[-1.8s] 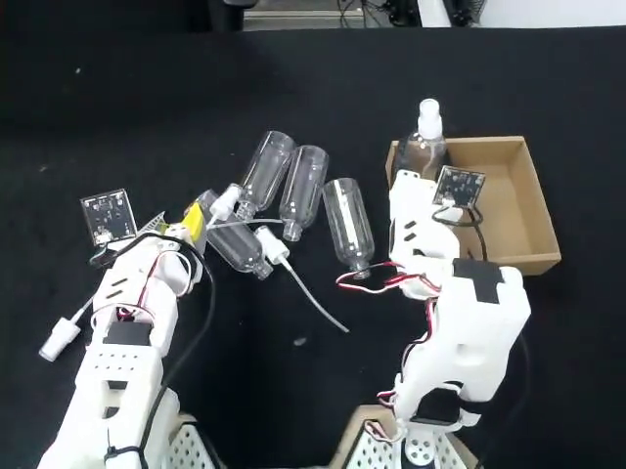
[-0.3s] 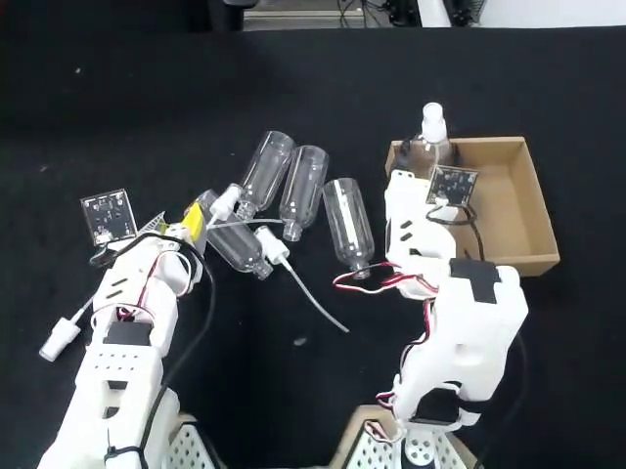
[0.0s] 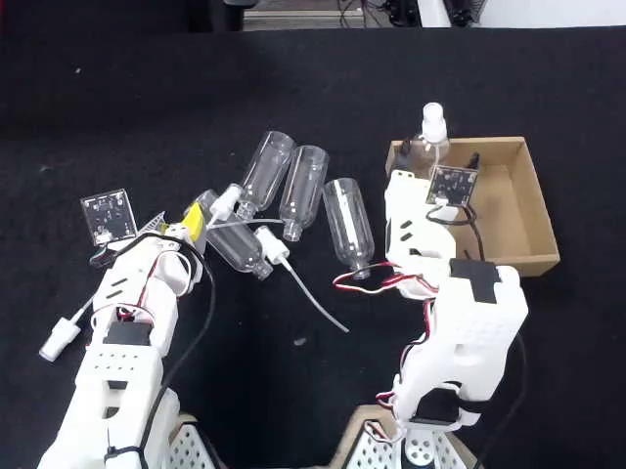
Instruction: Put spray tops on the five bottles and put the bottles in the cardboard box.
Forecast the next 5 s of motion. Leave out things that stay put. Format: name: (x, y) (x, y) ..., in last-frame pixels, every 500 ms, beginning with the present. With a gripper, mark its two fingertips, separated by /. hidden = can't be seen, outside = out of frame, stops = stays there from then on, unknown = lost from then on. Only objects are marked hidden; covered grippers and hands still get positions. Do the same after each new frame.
clear plastic bottle: (232, 235) (232, 235) (232, 235) (232, 235) (232, 235) (232, 235) hidden hidden hidden hidden (445, 264)
left gripper: (166, 211)/(197, 203) (166, 211)/(197, 203) (166, 211)/(197, 203) (166, 211)/(197, 203) (166, 211)/(197, 203) (157, 211)/(185, 203) (135, 209)/(154, 201) (113, 208)/(124, 200) (102, 207)/(108, 199) (106, 207)/(113, 199) (111, 206)/(117, 198)
right gripper: (407, 139)/(476, 153) (408, 141)/(476, 157) (408, 147)/(474, 163) (408, 166)/(470, 180) (404, 204)/(462, 211) (375, 232)/(429, 228) (316, 239)/(360, 228) (256, 246)/(290, 228) (252, 253)/(281, 231) (332, 260)/(363, 240) (411, 266)/(445, 248)

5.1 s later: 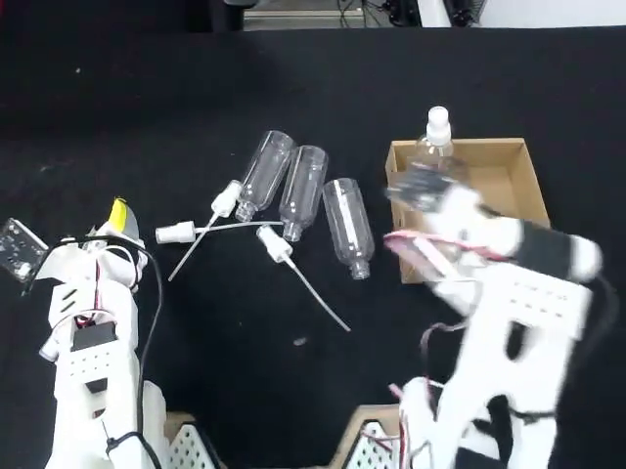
clear plastic bottle: (445, 264) (531, 311) (530, 337) (529, 349) (523, 351) (518, 356) (514, 361) (511, 362) (510, 360) (509, 361) (506, 364)
left gripper: (111, 206)/(118, 198) (112, 206)/(119, 198) (112, 206)/(119, 198) (112, 206)/(119, 198) (128, 205)/(135, 197) stops
right gripper: (427, 268)/(462, 250) (512, 312)/(548, 304) (511, 332)/(547, 335) (505, 343)/(550, 343) (504, 346)/(546, 319) (502, 356)/(535, 328) (500, 367)/(525, 336) (497, 370)/(522, 342) (493, 366)/(526, 343) (492, 367)/(523, 344) (490, 371)/(520, 347)

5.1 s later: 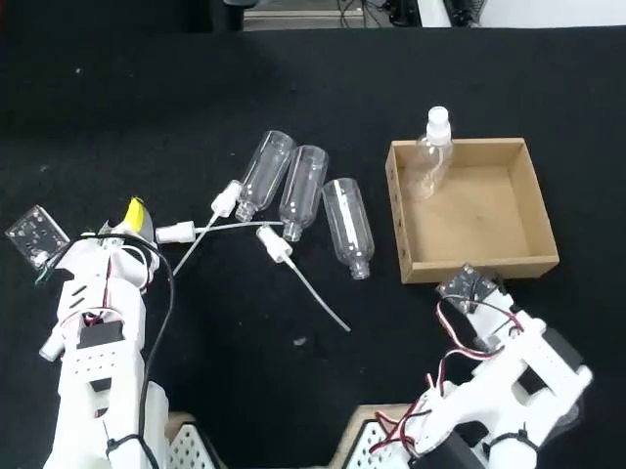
clear plastic bottle: (505, 365) (516, 306) (449, 236) (384, 238) (388, 261) (386, 264) (385, 258) (385, 246) (354, 239) (350, 238) (348, 237)
white spray top with tube: (294, 271) (294, 271) (294, 271) (294, 271) (295, 271) (295, 272) (278, 259) (249, 236) (239, 157) (311, 140) (342, 136)
left gripper: (128, 205)/(135, 197) (128, 205)/(135, 197) (145, 210)/(153, 204) (213, 223)/(227, 227) (255, 234)/(275, 252) (259, 243)/(275, 246) (247, 227)/(261, 225) (222, 196)/(239, 193) (209, 97)/(234, 93) (290, 86)/(328, 93) (326, 82)/(370, 92)
right gripper: (488, 372)/(518, 348) (497, 311)/(532, 292) (428, 236)/(469, 222) (363, 237)/(406, 223) (364, 258)/(410, 248) (362, 261)/(409, 249) (359, 252)/(408, 243) (357, 236)/(409, 230) (323, 230)/(375, 217) (318, 230)/(368, 215) (317, 230)/(365, 214)

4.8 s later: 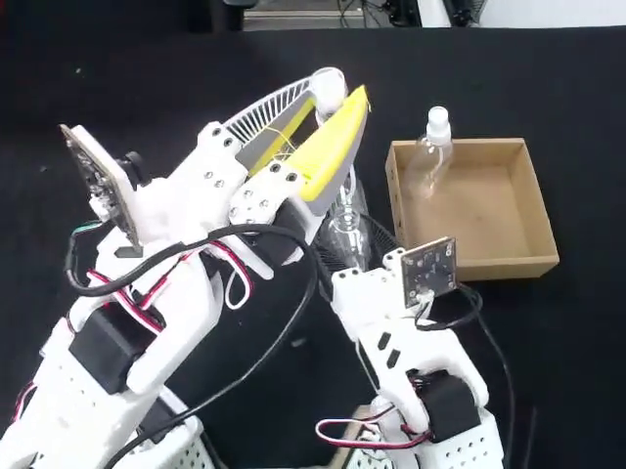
clear plastic bottle: (347, 237) (348, 237) (367, 241) (386, 244) (410, 240) (454, 210) (499, 180) (531, 159) (518, 169) (514, 168) (511, 163)
white spray top with tube: (338, 129) (348, 147) (369, 172) (389, 198) (415, 212) (462, 181) (510, 151) (545, 130) (531, 144) (527, 144) (523, 139)
left gripper: (319, 76)/(364, 86) (337, 90)/(379, 101) (298, 118)/(343, 126) (259, 146)/(306, 151) (227, 172)/(275, 175) (222, 193)/(267, 195) (218, 213)/(259, 215) (214, 230)/(252, 231) stops
right gripper: (316, 230)/(365, 214) (318, 230)/(365, 214) (337, 227)/(386, 215) (356, 225)/(407, 215) (380, 216)/(433, 211) (429, 184)/(478, 187) (478, 152)/(523, 164) (514, 129)/(556, 147) (503, 140)/(543, 157) (499, 139)/(540, 156) (495, 133)/(538, 148)

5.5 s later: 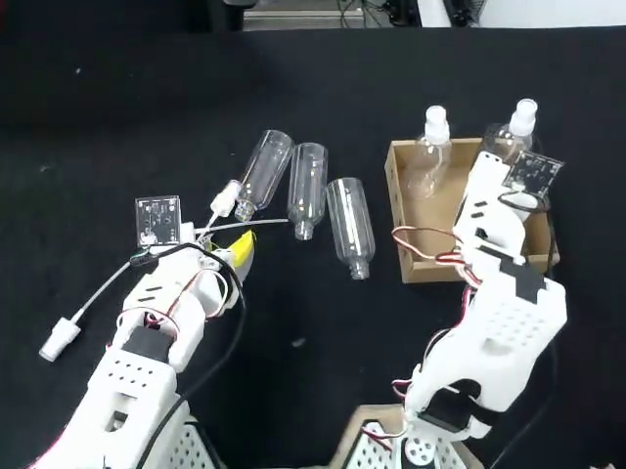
white spray top with tube: (518, 135) (517, 136) (520, 140) (523, 144) stops
left gripper: (214, 230)/(252, 231) (214, 230)/(252, 231) (214, 230)/(252, 231) (214, 230)/(252, 231) (214, 230)/(252, 231) (214, 230)/(252, 231) (214, 230)/(252, 231) (214, 230)/(252, 231) (195, 228)/(228, 228) (176, 227)/(203, 225) (176, 227)/(203, 225)
right gripper: (491, 127)/(536, 140) (491, 127)/(537, 140) (494, 130)/(544, 146) (498, 134)/(551, 152) (503, 132)/(556, 153) (503, 134)/(557, 155) (500, 164)/(554, 178) (504, 202)/(555, 212) (426, 222)/(476, 220) (345, 232)/(393, 218) (329, 223)/(376, 209)

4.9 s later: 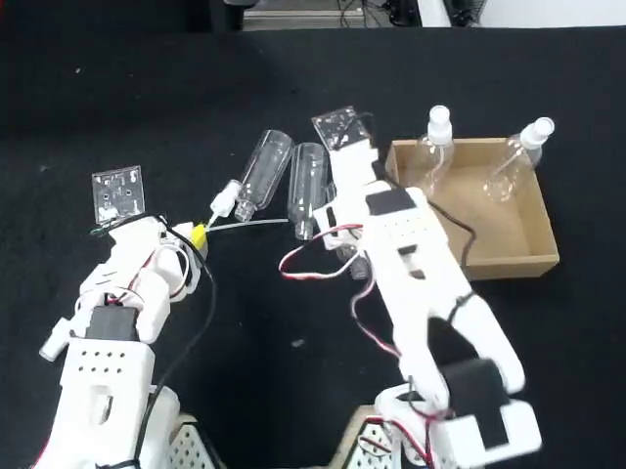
clear plastic bottle: (351, 226) (347, 229) (365, 268) (337, 300) (319, 315) (319, 334) (309, 334) (288, 332) (285, 328) (291, 320) (300, 331)
left gripper: (176, 227)/(203, 225) (176, 227)/(203, 225) (176, 227)/(203, 225) (176, 227)/(203, 225) (176, 227)/(203, 225) (169, 227)/(197, 224) (119, 230)/(146, 220) (49, 236)/(71, 218) (24, 240)/(44, 220) stops
right gripper: (330, 222)/(379, 207) (328, 228)/(364, 217) (345, 272)/(379, 250) (319, 305)/(351, 284) (301, 320)/(335, 299) (311, 340)/(332, 307) (314, 342)/(323, 300) (295, 344)/(298, 310) (300, 346)/(277, 321) (298, 343)/(303, 309) (304, 352)/(320, 314)

